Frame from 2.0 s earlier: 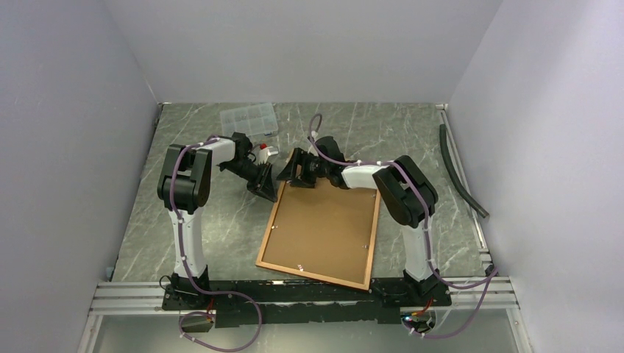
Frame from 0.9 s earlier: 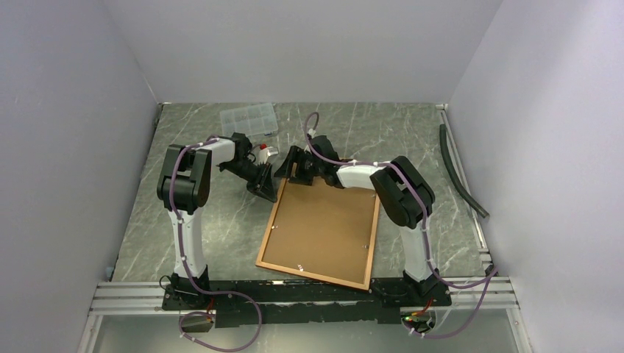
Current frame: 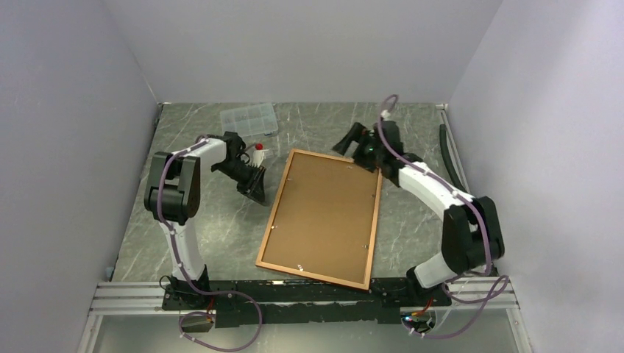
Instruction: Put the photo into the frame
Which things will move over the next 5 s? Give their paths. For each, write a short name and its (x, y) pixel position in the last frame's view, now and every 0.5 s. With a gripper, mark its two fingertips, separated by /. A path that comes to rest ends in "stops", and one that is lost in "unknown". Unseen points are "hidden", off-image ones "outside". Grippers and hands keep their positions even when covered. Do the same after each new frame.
wooden picture frame with sunset photo: (326, 215) (325, 212) (322, 201) (326, 198) (318, 203) (318, 203) (318, 203) (319, 206) (321, 211) stops
robot's left gripper: (265, 204)/(266, 204) (257, 227)/(257, 228) (273, 240)/(273, 241) (299, 250)/(301, 252) (299, 210)/(301, 214) (248, 169)/(251, 170) (253, 177)/(255, 177) (254, 187)/(255, 188) (250, 211)/(251, 212) (253, 192)/(255, 192) (256, 195)/(258, 195)
robot's right gripper: (333, 149)/(353, 161) (367, 177)/(387, 193) (337, 140)/(354, 155) (314, 131)/(331, 144) (313, 136)/(333, 147) (345, 167)/(368, 180) (361, 212)/(384, 228) (363, 208)/(385, 224) (368, 189)/(390, 204) (321, 171)/(339, 179) (272, 172)/(287, 179)

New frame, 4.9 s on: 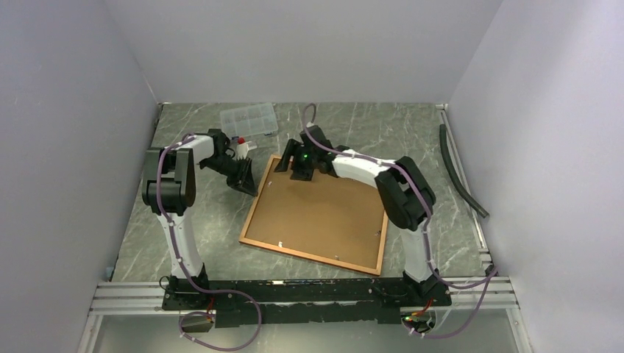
robot's left gripper: (256, 194)/(258, 194) (257, 197)/(259, 196) (258, 197)/(259, 196) (258, 197)/(259, 197) (258, 197)/(258, 197) (258, 197)/(258, 197) (253, 189)/(254, 188) (205, 155)/(226, 159) (205, 179)/(223, 186) (213, 198)/(228, 214) (219, 207)/(229, 232)
robot's right gripper: (275, 171)/(290, 177) (262, 177)/(276, 184) (259, 178)/(272, 184) (257, 178)/(270, 186) (255, 179)/(268, 185) (252, 178)/(266, 184) (270, 179)/(291, 176) (310, 210)/(337, 199) (306, 255)/(324, 241) (303, 258)/(312, 250) (301, 254)/(306, 249)

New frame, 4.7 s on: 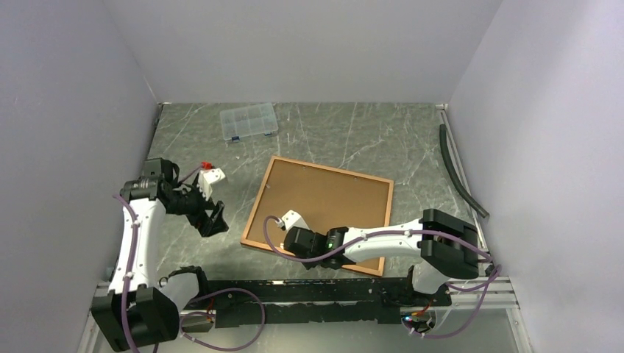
wooden picture frame with sunset photo: (322, 212) (313, 206) (307, 202) (306, 202) (306, 199) (307, 195) (307, 191) (304, 187) (325, 170) (353, 153) (362, 151)
robot's left gripper: (215, 208)/(228, 227) (226, 207)/(231, 237) (235, 195)/(234, 222) (250, 202)/(246, 214) (253, 198)/(252, 202) (255, 190)/(253, 195) (254, 185)/(253, 190) (252, 164)/(251, 193) (227, 131)/(243, 161) (209, 142)/(232, 157) (212, 158)/(233, 168)
robot's right gripper: (303, 256)/(308, 251) (289, 243)/(293, 239) (271, 224)/(275, 220) (271, 224)/(274, 221) (272, 215)/(286, 202) (288, 228)/(303, 198) (300, 214)/(308, 197) (297, 203)/(300, 196) (319, 155)/(325, 152) (353, 133)/(359, 133) (371, 124)/(376, 125)

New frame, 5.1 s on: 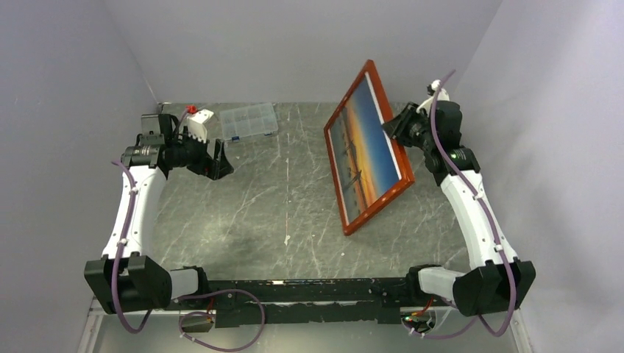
wooden picture frame with sunset photo: (364, 151) (336, 172) (319, 186) (316, 189) (318, 193) stops
robot's left gripper: (213, 160)/(233, 169) (217, 164)/(236, 172) (219, 182)/(237, 190) (218, 189)/(236, 198) (218, 196)/(236, 204) (216, 190)/(236, 196) (213, 183)/(234, 189) (208, 180)/(230, 184) (200, 173)/(223, 173) stops
robot's right gripper: (382, 128)/(387, 130) (374, 173)/(379, 176) (358, 196)/(362, 199) (359, 199)/(364, 202) (359, 197)/(379, 208) (394, 168)/(417, 181) (423, 179)/(448, 196) (421, 180)/(446, 195) (405, 163)/(431, 171) (401, 167)/(428, 173) (401, 168)/(428, 173)

